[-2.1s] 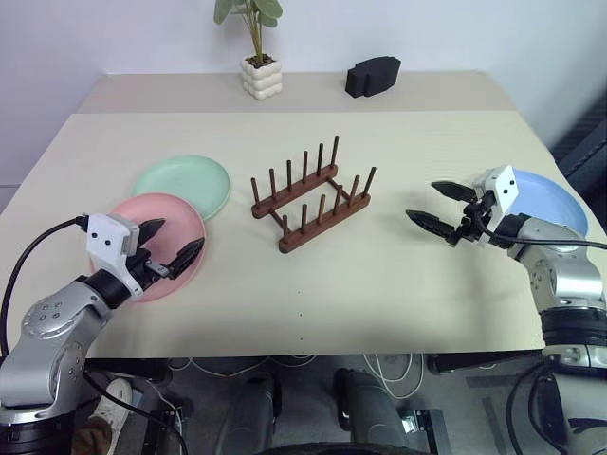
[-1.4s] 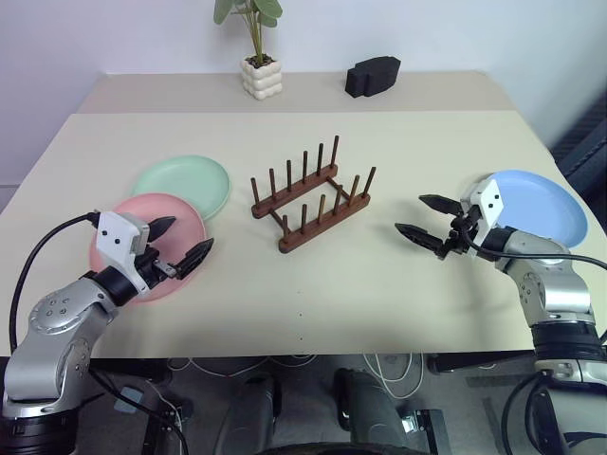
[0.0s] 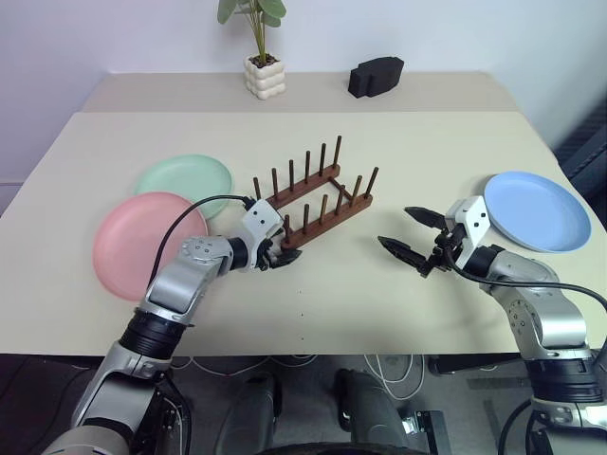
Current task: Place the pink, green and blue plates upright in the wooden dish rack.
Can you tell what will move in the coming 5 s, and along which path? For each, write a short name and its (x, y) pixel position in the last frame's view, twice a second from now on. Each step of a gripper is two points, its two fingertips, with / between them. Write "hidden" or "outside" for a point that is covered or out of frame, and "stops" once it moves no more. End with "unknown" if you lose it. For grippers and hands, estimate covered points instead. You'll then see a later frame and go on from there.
wooden dish rack: (313, 199) (322, 198) (368, 212) (374, 225) (374, 225) (374, 225) (370, 216) (367, 208) stops
left gripper: (283, 229)/(303, 251) (291, 238)/(302, 248) (318, 239)/(326, 255) (322, 231)/(329, 266) (321, 242)/(327, 266) (322, 262)/(326, 269) (322, 252)/(326, 255) (315, 242)/(318, 246) (266, 243)/(269, 247) (191, 245)/(194, 250) (116, 246)/(118, 253)
right gripper: (404, 209)/(377, 237) (428, 222)/(400, 250) (444, 252)/(416, 281) (444, 251)/(416, 280) (431, 258)/(414, 276) (416, 261)/(411, 266) (407, 250)/(406, 253) (403, 244)/(401, 246) (387, 232)/(384, 246) (363, 214)/(356, 245) (339, 195)/(329, 244)

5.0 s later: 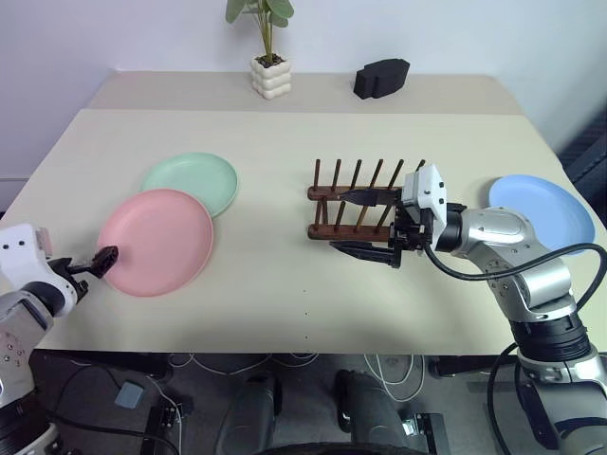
pink plate: (156, 244) (162, 239) (175, 184) (222, 106) (232, 110) (243, 115) (306, 74) (391, 36) (442, 76) (444, 107) (434, 129)
green plate: (189, 190) (186, 184) (186, 188) (176, 191) stops
left gripper: (116, 246)/(118, 253) (109, 246)/(112, 251) (111, 179)/(114, 184) (154, 82)/(157, 87) (151, 79)/(165, 82) (149, 76)/(173, 76) (133, 102)/(179, 106) (165, 170)/(209, 190) (231, 208)/(265, 238) (249, 217)/(280, 249) (251, 222)/(283, 253)
right gripper: (339, 195)/(329, 244) (336, 197)/(327, 245) (317, 180)/(310, 234) (246, 153)/(245, 208) (246, 166)/(246, 199) (246, 179)/(248, 191) (300, 134)/(297, 142) (381, 80)/(370, 87) (452, 89)/(445, 91) (464, 107)/(456, 108) (456, 125)/(448, 125)

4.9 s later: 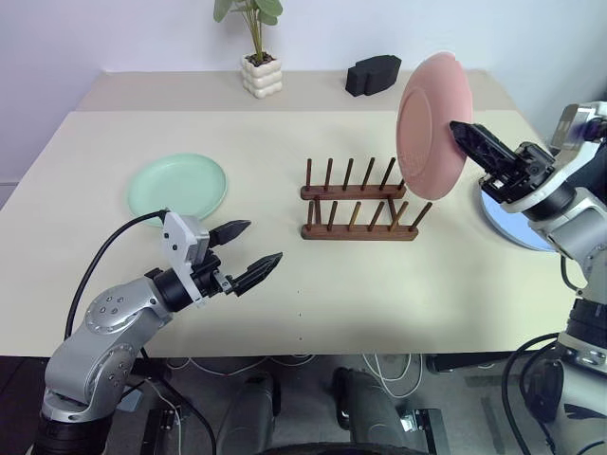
pink plate: (434, 126) (430, 140) (427, 154) (422, 172) stops
green plate: (176, 191) (176, 191) (176, 191) (176, 191) (176, 191) (176, 191) (178, 188) (197, 155) (246, 58) (263, 66) (280, 74)
left gripper: (251, 222)/(283, 253) (251, 222)/(282, 253) (250, 222)/(282, 253) (249, 223)/(281, 254) (179, 199)/(211, 210) (114, 188)/(133, 178) (135, 198)/(142, 192) (141, 158)/(146, 154) (174, 42)/(183, 39) (178, 43)/(207, 37) (182, 45)/(231, 36)
right gripper: (457, 122)/(450, 123) (451, 134)/(444, 134) (453, 139)/(445, 138) (474, 122)/(460, 117) (444, 85)/(419, 111) (340, 136)/(322, 191) (330, 158)/(316, 215) (324, 156)/(311, 213) (300, 132)/(289, 185) (292, 138)/(286, 173) (284, 143)/(283, 161)

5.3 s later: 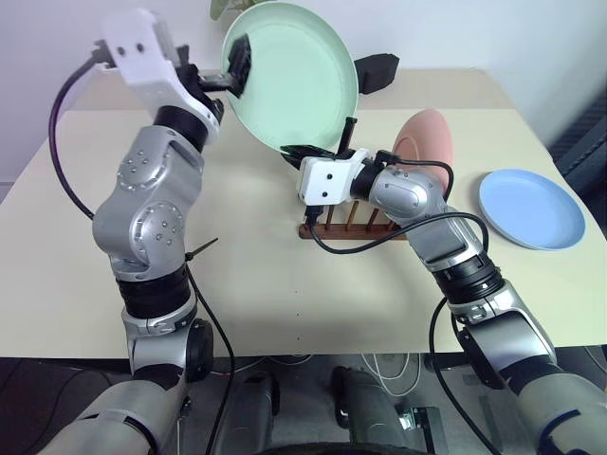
pink plate: (422, 172) (422, 172) (422, 172) (422, 172) (422, 172) (422, 172) (426, 172) (438, 174) (444, 175) stops
green plate: (290, 79) (326, 41) (363, 63) (378, 114) (374, 131) (377, 136) (377, 150) (374, 167) stops
left gripper: (185, 45)/(246, 35) (168, 102)/(217, 109) (222, 174)/(260, 200) (263, 202)/(293, 233) (266, 205)/(295, 236) (266, 206)/(296, 238) (267, 206)/(297, 238) (266, 208)/(296, 239) (269, 211)/(300, 242) (279, 210)/(307, 242) (283, 209)/(311, 242)
right gripper: (280, 147)/(282, 154) (331, 80)/(316, 88) (377, 75)/(361, 80) (392, 114)/(384, 114) (387, 125)/(380, 124) (390, 127)/(383, 126) (389, 139)/(382, 138) (392, 137)/(378, 134) (431, 88)/(406, 92) (532, 155)/(508, 153) (528, 209)/(497, 227)

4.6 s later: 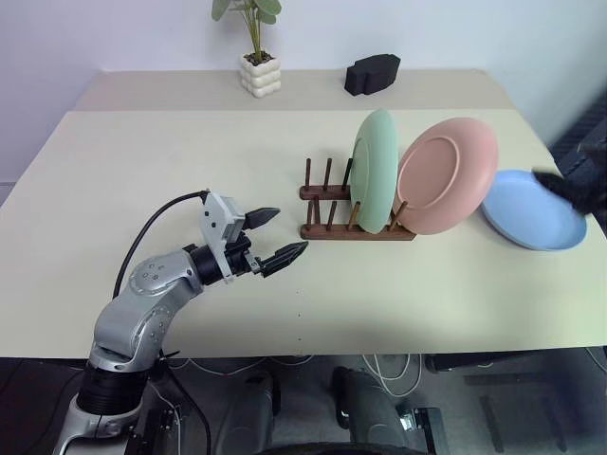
blue plate: (533, 209) (533, 209) (536, 209) (569, 98) (475, 11) (337, 42) (310, 93) (323, 120) (326, 138) (322, 165) (322, 171)
left gripper: (281, 209)/(308, 242) (284, 209)/(311, 242) (284, 213)/(312, 246) (284, 211)/(311, 244) (268, 203)/(297, 233) (247, 199)/(279, 226) (237, 198)/(269, 225) (236, 200)/(268, 227) stops
right gripper: (555, 174)/(532, 171) (522, 217)/(488, 242) (511, 223)/(498, 233) (539, 131)/(533, 137) (459, 34)/(442, 44) (346, 53)/(324, 57) (321, 91)/(309, 90) (328, 107)/(321, 106) (329, 121)/(322, 120) (331, 123)/(312, 121) (340, 122)/(312, 119)

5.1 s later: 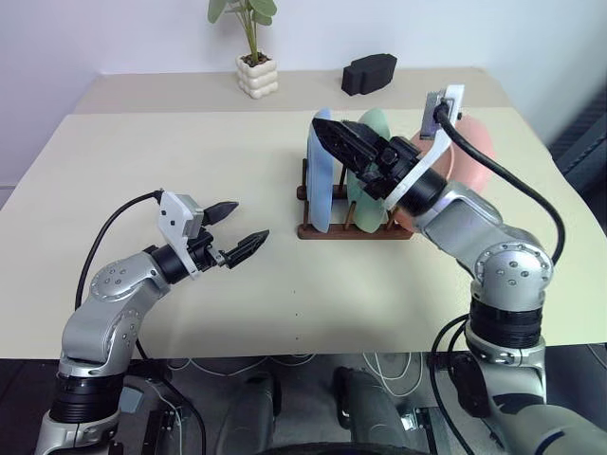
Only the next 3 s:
pink plate: (445, 175) (444, 175) (440, 174) (433, 172) (428, 172) (423, 171) (421, 171)
left gripper: (239, 203)/(269, 230) (263, 211)/(291, 242) (285, 213)/(311, 247) (278, 214)/(304, 247) (246, 214)/(275, 243) (215, 214)/(246, 239) (196, 216)/(229, 239)
right gripper: (342, 121)/(313, 118) (432, 83)/(416, 91) (505, 140)/(502, 144) (471, 143)/(468, 148) (475, 166)/(472, 170) (478, 188)/(476, 192) (482, 199)/(478, 203)

